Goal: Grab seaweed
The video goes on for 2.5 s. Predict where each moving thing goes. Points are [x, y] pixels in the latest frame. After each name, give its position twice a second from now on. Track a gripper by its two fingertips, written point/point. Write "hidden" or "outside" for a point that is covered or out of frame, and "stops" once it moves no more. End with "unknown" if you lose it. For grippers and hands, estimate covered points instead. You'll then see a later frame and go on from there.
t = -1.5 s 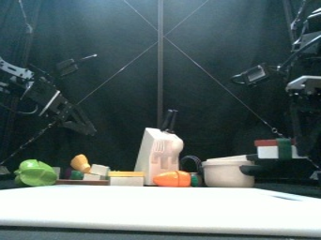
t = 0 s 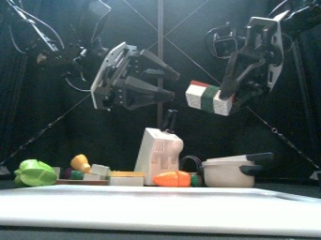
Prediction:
red-topped toy sushi with seaweed band: [211, 98] [211, 99] [209, 102] [200, 99] [197, 102] [195, 104]
left gripper: [179, 77]/[174, 96] [192, 83]/[188, 113] [193, 79]/[188, 108] [196, 79]/[190, 110] [199, 85]/[193, 117] [201, 90]/[197, 123]
right gripper: [223, 98]/[231, 111] [223, 101]/[231, 114] [221, 102]/[229, 115] [212, 100]/[221, 113] [209, 102]/[218, 115] [207, 105]/[215, 117]

